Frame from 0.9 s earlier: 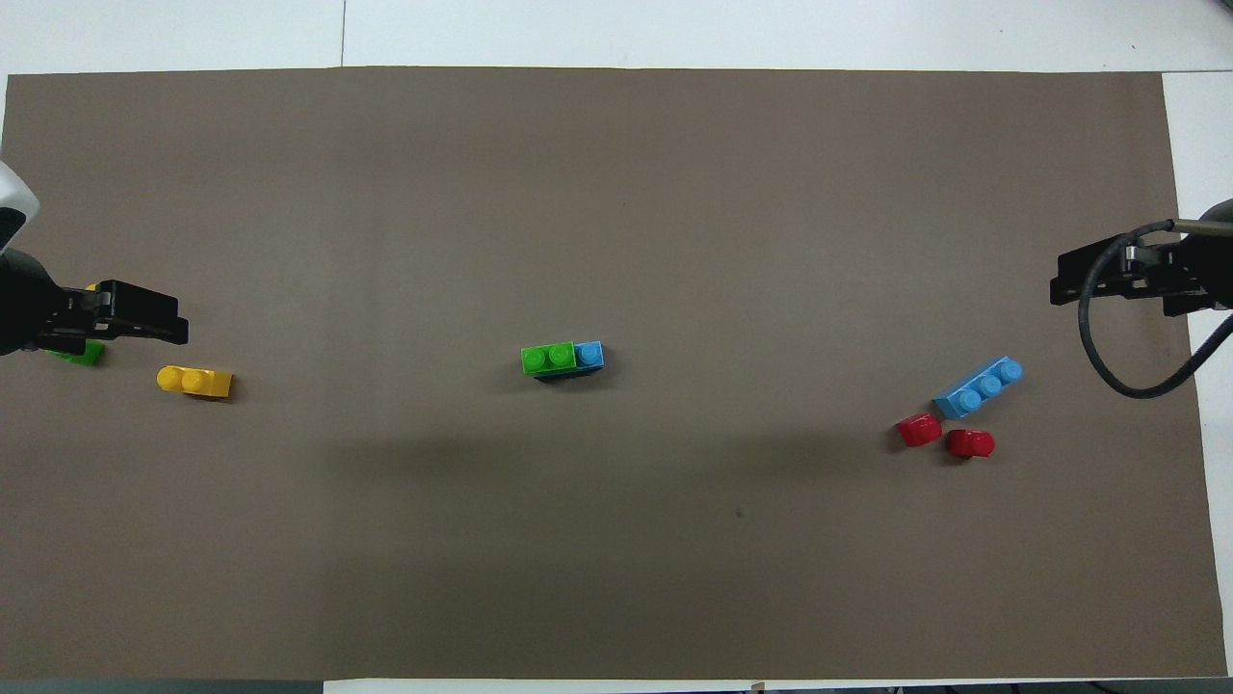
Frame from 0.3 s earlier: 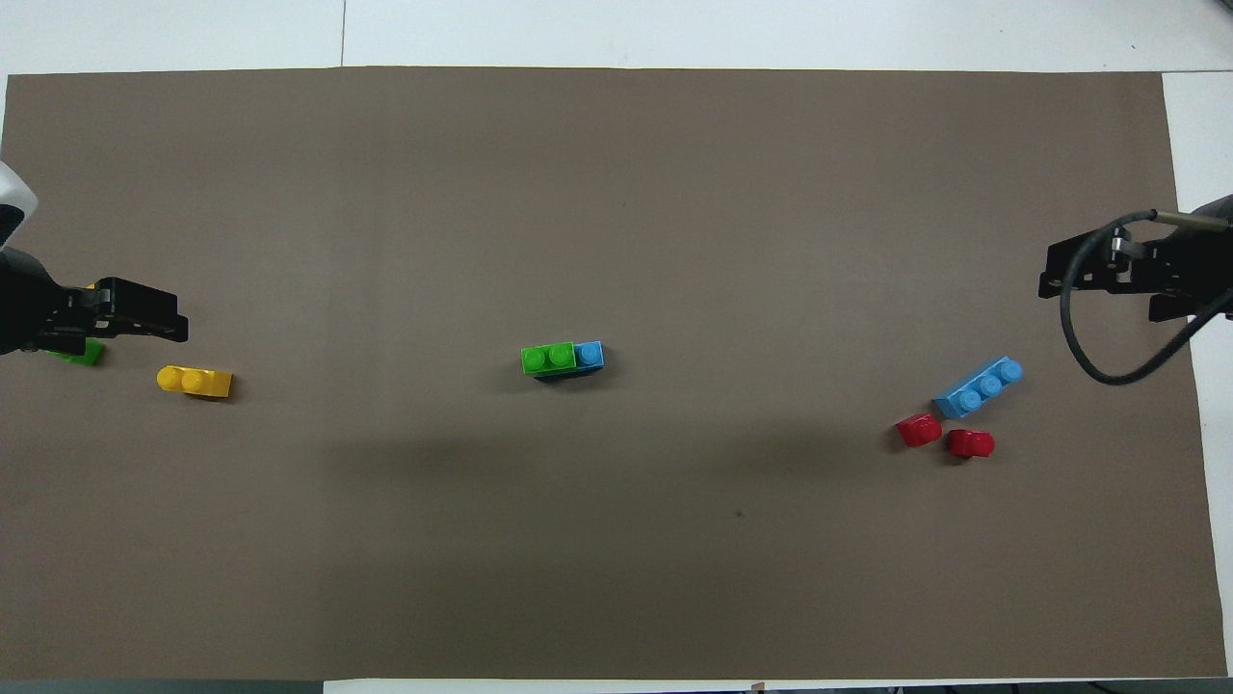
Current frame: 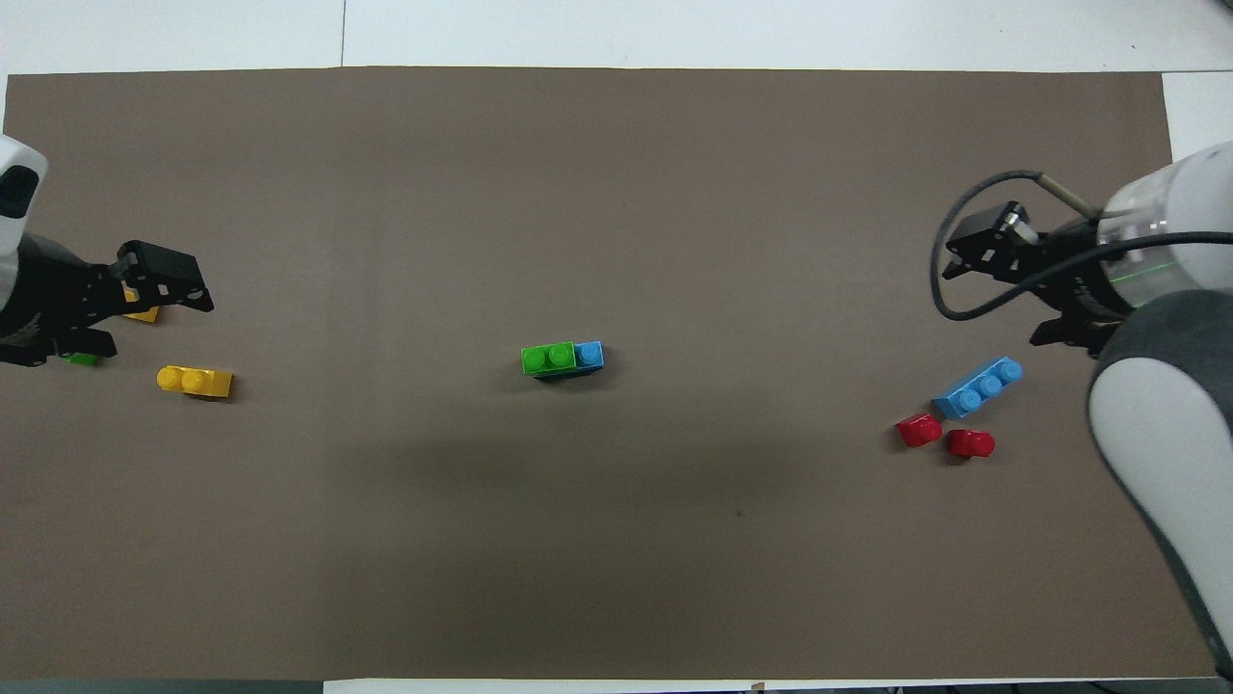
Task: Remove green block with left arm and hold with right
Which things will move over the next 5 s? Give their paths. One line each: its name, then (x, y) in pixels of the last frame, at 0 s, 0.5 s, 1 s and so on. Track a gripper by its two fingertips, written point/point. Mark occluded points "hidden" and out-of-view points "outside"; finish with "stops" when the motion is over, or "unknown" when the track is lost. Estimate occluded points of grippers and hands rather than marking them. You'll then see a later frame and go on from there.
green block: (549, 359) (549, 359) (549, 359) (549, 359) (549, 359) (549, 359) (549, 360) (548, 368) (550, 358) (531, 355) (427, 340)
blue block: (566, 360) (566, 360) (566, 360) (566, 360) (566, 360) (566, 360) (567, 361) (569, 369) (570, 360) (572, 354) (640, 323)
robot's left gripper: (210, 295)/(122, 341) (378, 325)/(333, 406) (475, 342)/(469, 425) (512, 331)/(526, 405) (517, 323)/(534, 394) (524, 326)/(540, 394) (525, 322)/(541, 390) (524, 321)/(540, 389) (536, 346)/(540, 371) (526, 337)/(530, 363) (413, 319)/(412, 349)
robot's right gripper: (1011, 335)/(934, 270) (805, 350)/(781, 270) (693, 367)/(686, 291) (645, 381)/(637, 311) (615, 397)/(607, 331) (601, 397)/(594, 336) (595, 390)/(589, 341) (592, 378)/(589, 354) (595, 367)/(593, 342) (591, 365)/(589, 341) (648, 321)/(642, 296)

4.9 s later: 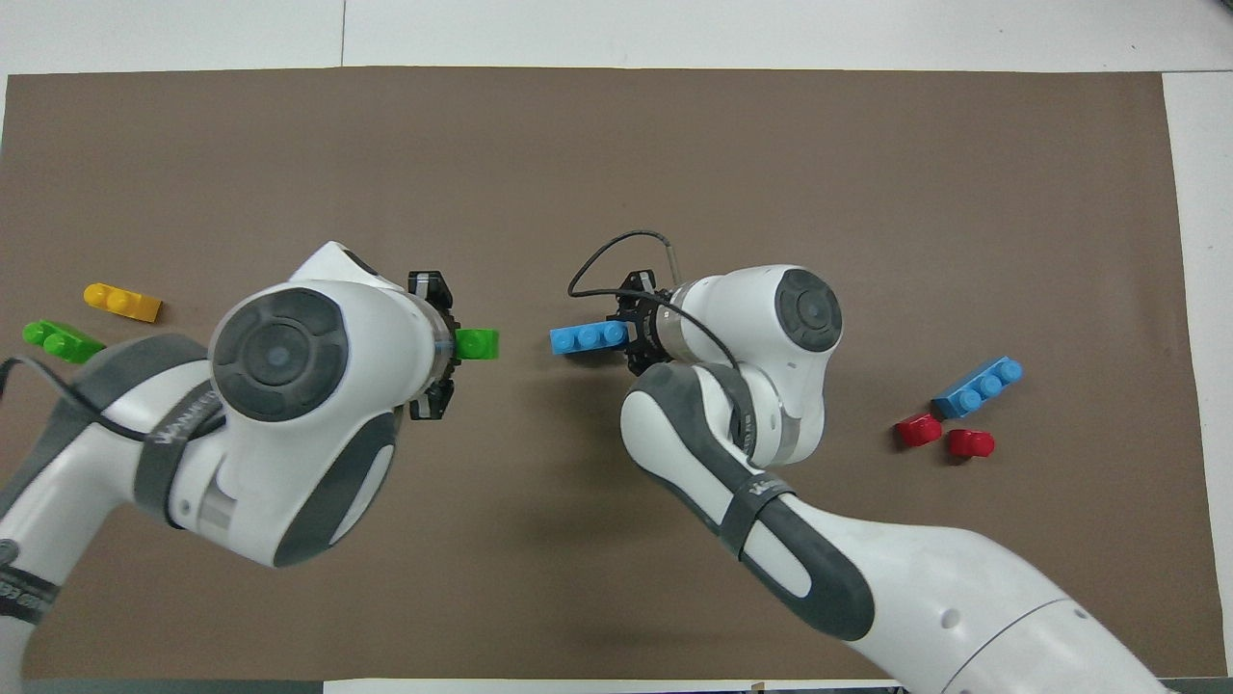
green block: (460, 343) (295, 329) (242, 304) (222, 275) (231, 254) (237, 250) stops
blue block: (591, 337) (834, 267) (893, 295) (914, 318) stops
robot's left gripper: (450, 326)/(451, 356) (287, 303)/(279, 333) (202, 282)/(190, 309) (216, 255)/(204, 280) (224, 235)/(214, 257) (237, 222)/(217, 253) (226, 193)/(181, 246) (156, 229)/(74, 264) (110, 324)/(8, 335) (107, 338)/(3, 347) (114, 339)/(10, 347)
robot's right gripper: (615, 344)/(611, 320) (852, 268)/(845, 243) (942, 314)/(936, 289) (932, 326)/(926, 302) (943, 340)/(930, 281) (971, 316)/(936, 250) (1086, 331)/(1003, 293) (1179, 322)/(1075, 305) (1176, 296)/(1073, 281) stops

